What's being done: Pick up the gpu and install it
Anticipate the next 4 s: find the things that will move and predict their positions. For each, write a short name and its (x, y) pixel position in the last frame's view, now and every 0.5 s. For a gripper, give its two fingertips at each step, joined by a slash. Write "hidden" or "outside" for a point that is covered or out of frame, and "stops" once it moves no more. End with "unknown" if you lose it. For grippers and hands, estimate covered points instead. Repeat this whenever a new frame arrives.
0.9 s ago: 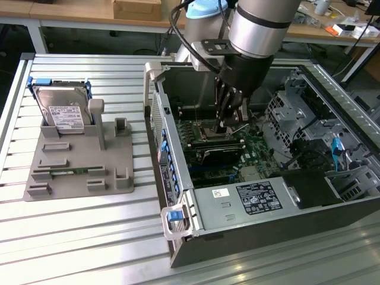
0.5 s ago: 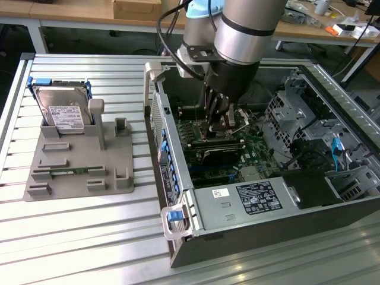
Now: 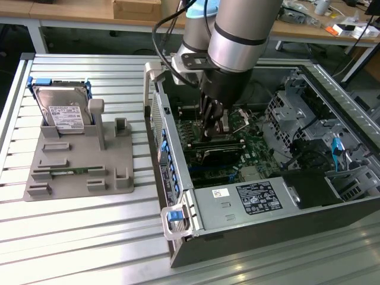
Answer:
gripper: (205, 139)/(205, 139) (202, 147)/(202, 147) (201, 149)/(201, 149) (201, 150)/(201, 150) (203, 148)/(203, 148) (223, 146)/(223, 146) (226, 149)/(226, 149) (227, 150)/(227, 150) (234, 134)/(234, 135)

